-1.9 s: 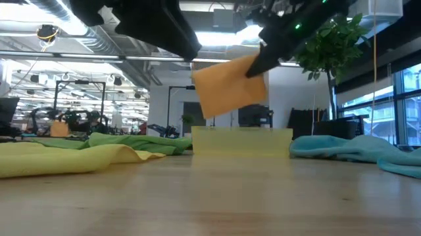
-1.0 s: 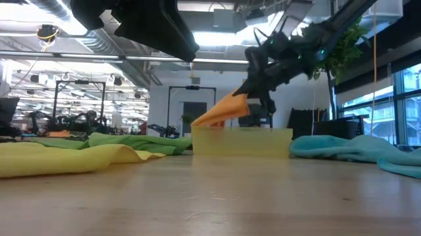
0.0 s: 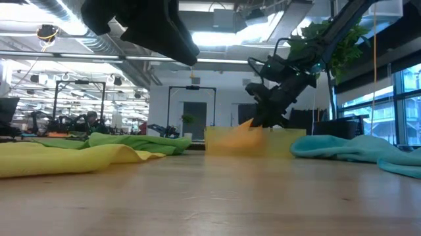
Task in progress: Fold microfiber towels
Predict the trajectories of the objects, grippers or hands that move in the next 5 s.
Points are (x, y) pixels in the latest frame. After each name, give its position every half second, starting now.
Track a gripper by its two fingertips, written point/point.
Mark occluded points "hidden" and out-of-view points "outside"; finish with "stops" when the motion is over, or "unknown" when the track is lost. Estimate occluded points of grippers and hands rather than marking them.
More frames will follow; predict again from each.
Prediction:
orange folded towel: (239, 140) (241, 139) (243, 142) (244, 144) (245, 144) (247, 146) (248, 147) (247, 147) (243, 147) stops
robot's left gripper: (196, 53)/(192, 62) (196, 54)/(192, 62) (195, 56)/(191, 63) (195, 56)/(191, 63) (195, 56)/(191, 63) (195, 56)/(191, 63) (191, 62)/(185, 68) (192, 63)/(187, 69) (192, 63)/(187, 69) (176, 74)/(170, 83) (181, 50)/(180, 40)
robot's right gripper: (250, 130)/(252, 131) (248, 122)/(255, 127) (253, 112)/(264, 117) (255, 116)/(258, 117) (267, 138)/(268, 138) (273, 140)/(274, 140) (256, 119)/(256, 119) (251, 140)/(251, 140) (250, 129)/(250, 129) (287, 104)/(287, 104) (296, 128)/(296, 128)

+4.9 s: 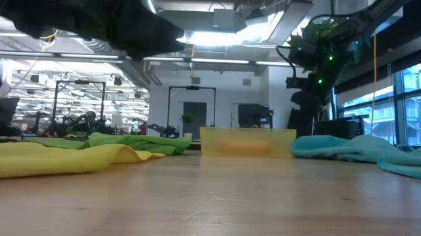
orange folded towel: (243, 147) (237, 147) (220, 146) stops
translucent yellow bin: (248, 143) (242, 143) (223, 142) stops
robot's left gripper: (183, 45)/(181, 35) (182, 48)/(182, 37) (181, 45)/(181, 34) (175, 51)/(176, 43) (169, 68)/(169, 62) (170, 78)/(173, 72) (181, 5)/outside outside outside outside outside
robot's right gripper: (299, 125)/(299, 125) (286, 137)/(286, 137) (271, 124)/(271, 124) (272, 58)/(272, 58) (278, 35)/(278, 36) (255, 67)/(254, 70) (194, 88)/(197, 91) (147, 131)/(148, 124) (112, 153)/(114, 140) (90, 167)/(98, 153) (97, 156)/(98, 156)

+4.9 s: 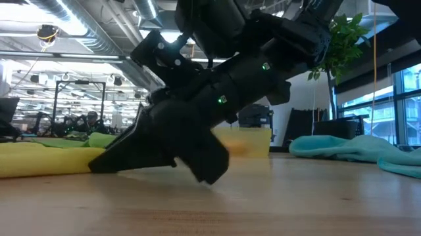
yellow microfiber towel: (68, 159) (107, 155) (145, 151) (176, 149) (172, 149) (171, 156) (174, 158) (176, 159) (176, 159) (182, 140) (175, 113)
green microfiber towel: (122, 144) (126, 144) (130, 143) (131, 143) (119, 143) (112, 143) (112, 144) (112, 144) hidden (112, 144) hidden
robot's left gripper: outside outside (170, 5)/outside (171, 110)/(173, 116) (117, 129)/(121, 140) (134, 101)/(141, 107) (177, 65)/(162, 58) (202, 137)/(152, 154) (201, 194)/(161, 231) (180, 204)/(177, 206) outside
robot's right gripper: (96, 167)/(98, 162) (141, 92)/(141, 92) (214, 9)/(214, 9) (233, 64)/(233, 65) (244, 72)/(244, 72) (244, 108)/(244, 108) (241, 111)/(241, 111) (241, 112)/(241, 112) (242, 114)/(242, 114) (244, 117)/(244, 117) (248, 118)/(247, 118)

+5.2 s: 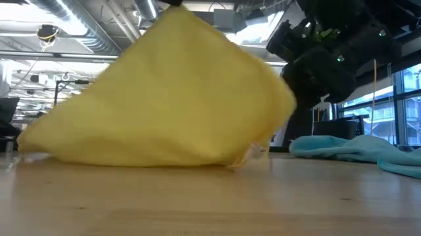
yellow microfiber towel: (168, 102) (145, 130) (146, 133) (144, 135) (142, 136) (141, 136) (141, 137) (139, 138) (139, 137) (141, 135) (152, 122)
robot's left gripper: (178, 5)/(178, 5) (150, 55)/(150, 55) (147, 70)/(147, 70) (146, 74)/(146, 74) (147, 75)/(147, 75) (147, 76)/(147, 76) (146, 78)/(146, 78) stops
robot's right gripper: (251, 118)/(250, 118) (250, 117)/(250, 115) (258, 116)/(255, 106) (255, 129)/(245, 112) (226, 154)/(218, 127) (237, 154)/(227, 126) (241, 165)/(232, 141) (218, 148)/(214, 128) (202, 146)/(198, 127) (183, 125)/(181, 113) (181, 111)/(181, 110)

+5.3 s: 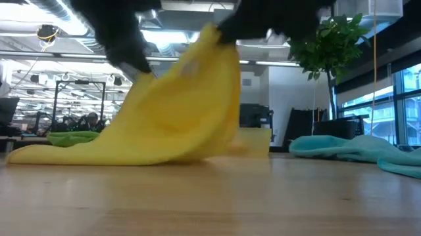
yellow microfiber towel: (158, 115) (204, 82) (229, 79) (234, 99) (229, 140) (237, 163) (237, 165) (237, 167) (238, 168) (240, 166) (247, 161)
robot's left gripper: (149, 70)/(149, 70) outside outside outside (155, 49)/(155, 49) (175, 111)/(175, 111) (175, 116)/(175, 116) (176, 115)/(176, 115) (178, 114)/(178, 114) (177, 114)/(177, 114) (183, 108)/(183, 108)
robot's right gripper: (204, 38)/(204, 38) outside outside outside (298, 67)/(298, 67) (311, 143)/(311, 143) (300, 133)/(302, 134) (300, 132)/(295, 125) (305, 145)/(300, 139) (298, 144)/(298, 144) (289, 113)/(289, 113)

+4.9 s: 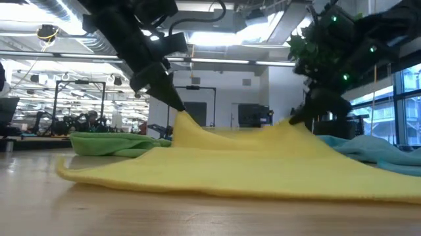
yellow microfiber towel: (242, 164) (251, 151) (250, 140) (248, 132) (247, 126) (253, 136) (259, 146) (262, 155) (259, 161) (258, 165) (259, 166)
robot's left gripper: (182, 110)/(182, 110) (182, 88)/(182, 88) (180, 73)/(180, 73) (179, 65)/(179, 65) (176, 53)/(176, 53) (158, 77)/(158, 77) (141, 108)/(141, 108) (126, 117)/(126, 117) (130, 112)/(115, 113) (167, 86)/(157, 87) (164, 141)/(162, 143)
robot's right gripper: (291, 121)/(291, 121) (289, 93)/(289, 93) (291, 80)/(291, 80) (289, 70)/(289, 70) (291, 54)/(291, 54) (331, 78)/(331, 78) (384, 122)/(384, 122) (408, 151)/(408, 151) outside/(393, 150) (360, 125)/(345, 124) (315, 152)/(315, 151)

